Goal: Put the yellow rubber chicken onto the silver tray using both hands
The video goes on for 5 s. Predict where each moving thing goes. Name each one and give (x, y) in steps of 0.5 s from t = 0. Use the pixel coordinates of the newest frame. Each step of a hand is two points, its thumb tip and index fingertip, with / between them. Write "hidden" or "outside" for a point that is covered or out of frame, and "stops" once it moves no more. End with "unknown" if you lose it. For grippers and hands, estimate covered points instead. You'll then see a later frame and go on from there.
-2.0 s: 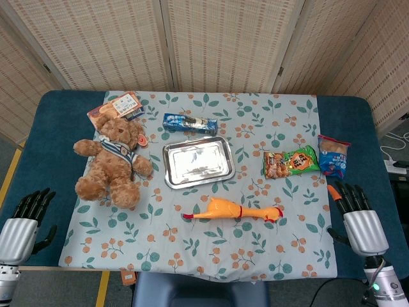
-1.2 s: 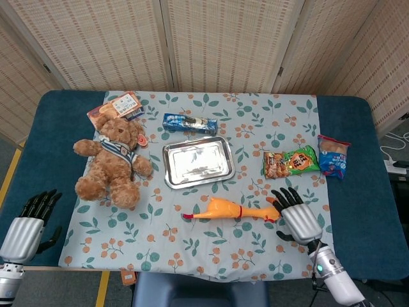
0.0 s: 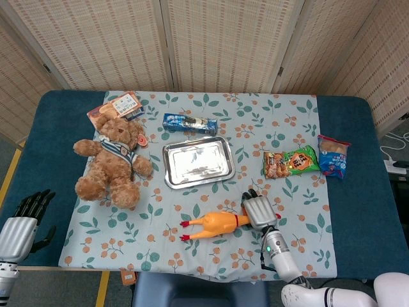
yellow rubber chicken: (227, 223) (229, 216) (216, 213) (206, 211) (208, 202) (212, 195) (210, 195) (209, 197) (212, 200) stops
left robot hand: (54, 226)/(55, 193) (56, 228)/(56, 194) (84, 240)/(88, 206) (129, 244)/(138, 208) (174, 231)/(185, 197) (195, 213)/(204, 180) (190, 205)/(199, 173) (184, 205)/(194, 175) (185, 209)/(194, 182) (185, 211)/(193, 184) (188, 213)/(198, 181)
right robot hand: (246, 224)/(243, 203) (248, 219)/(245, 202) (238, 217)/(235, 199) (230, 216)/(228, 196) (229, 210)/(229, 189) (227, 207)/(228, 189) (229, 208)/(230, 188) (229, 208)/(231, 189) stops

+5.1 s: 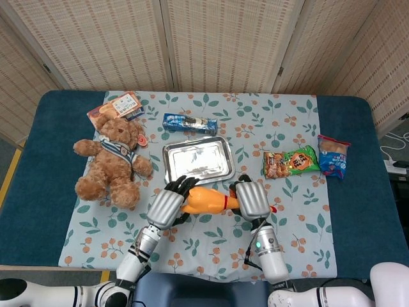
yellow rubber chicken: (214, 201) (214, 200) (214, 200) (215, 200) (217, 200) (220, 191) (213, 174) (201, 166) (199, 162) (210, 151) (212, 148)
left robot hand: (189, 214)/(199, 180) (193, 213)/(201, 176) (191, 211)/(199, 183) (192, 212)/(200, 182) (188, 212)/(195, 178) (158, 205)/(162, 170) (112, 210)/(112, 174) (102, 212)/(102, 176) (102, 209)/(102, 173) (102, 208)/(102, 172) (93, 217)/(92, 181)
right robot hand: (233, 210)/(231, 189) (233, 210)/(233, 189) (232, 209)/(232, 189) (234, 209)/(233, 189) (235, 209)/(235, 189) (238, 201)/(238, 181) (230, 185)/(230, 165) (216, 177)/(216, 157) (213, 175)/(213, 153) (210, 173)/(208, 134) (225, 181)/(219, 139)

